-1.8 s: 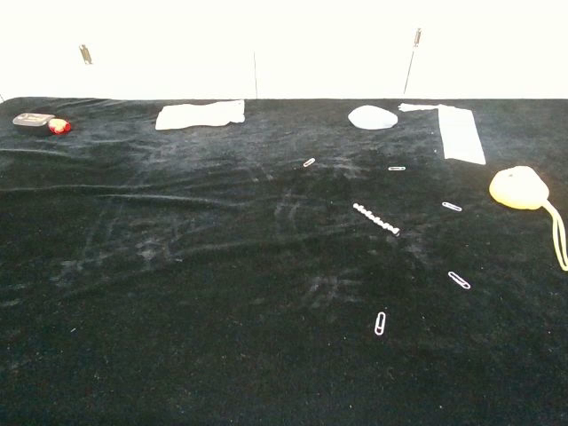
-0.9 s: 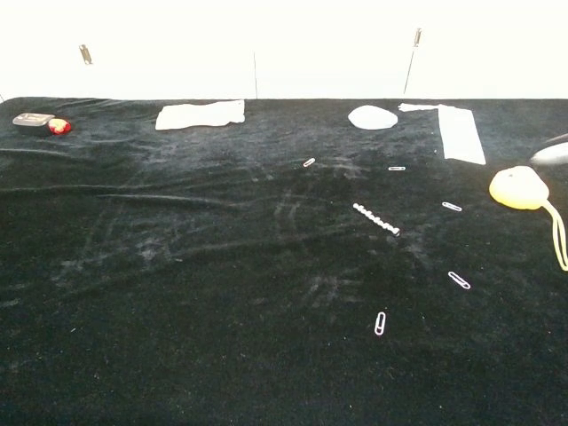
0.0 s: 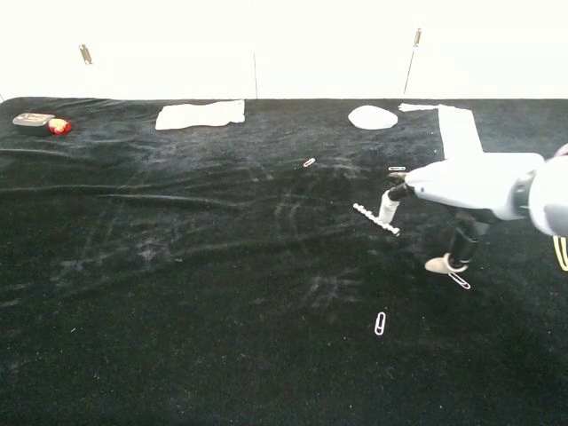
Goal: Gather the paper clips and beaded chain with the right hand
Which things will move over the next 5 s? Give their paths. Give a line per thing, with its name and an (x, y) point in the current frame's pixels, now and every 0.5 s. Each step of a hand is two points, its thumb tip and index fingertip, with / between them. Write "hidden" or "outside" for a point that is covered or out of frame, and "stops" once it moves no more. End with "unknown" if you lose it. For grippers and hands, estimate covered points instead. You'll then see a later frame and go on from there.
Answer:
right robot hand: (427, 265)/(383, 223) (418, 267)/(384, 232) (422, 268)/(393, 233) (435, 250)/(406, 217) (418, 225)/(391, 197) (381, 217)/(372, 199) (373, 220)/(367, 204) (367, 223)/(362, 208) (363, 226)/(359, 213) (364, 226)/(362, 217) (364, 226)/(368, 219)

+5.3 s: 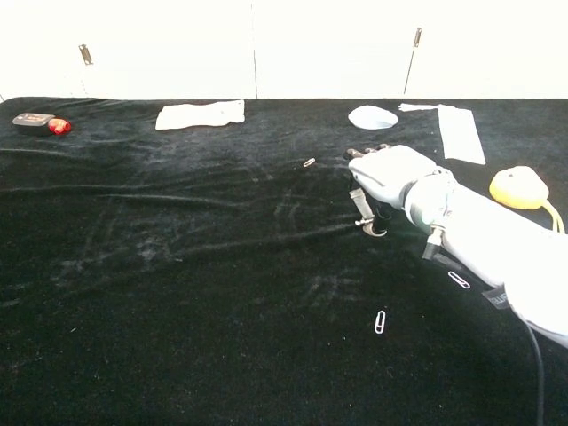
silver beaded chain: (378, 217) (377, 211) (375, 200) (380, 206) (432, 241) (463, 262) (465, 266) (457, 265) (448, 266) (421, 279) (373, 302)
right robot hand: (364, 226)/(369, 219) (362, 221)/(369, 214) (355, 210)/(365, 201) (357, 209)/(373, 201) (404, 243)/(433, 236) (429, 257)/(466, 255) (431, 259)/(468, 259) (424, 258)/(459, 259) (415, 259)/(452, 260) (389, 275)/(430, 275) (343, 295)/(383, 296)

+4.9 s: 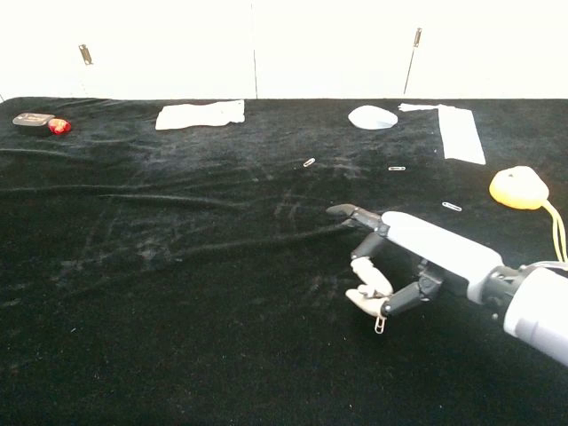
silver beaded chain: (376, 299) (363, 309) (382, 282) (420, 215) (421, 187) (427, 180) (431, 182) (433, 185) (457, 172) hidden hidden
metal paper clip: hidden hidden hidden (435, 228) (435, 200) (439, 192) (443, 194) (446, 196) (471, 185) hidden hidden
metal paper clip: (380, 323) (382, 320) (397, 296) (432, 236) (433, 208) (437, 199) (440, 202) (443, 204) (467, 193) hidden hidden
metal paper clip: (452, 207) (452, 207) (452, 207) (452, 207) (452, 207) (452, 207) (452, 207) (454, 205) (481, 192) hidden hidden
right robot hand: (347, 293)/(387, 294) (334, 299)/(372, 299) (350, 272)/(388, 272) (389, 208)/(422, 207) (394, 181)/(422, 179) (401, 174)/(426, 171) (405, 176)/(429, 173) (408, 178)/(432, 175) (428, 165)/(457, 162) (563, 226)/(566, 224) outside

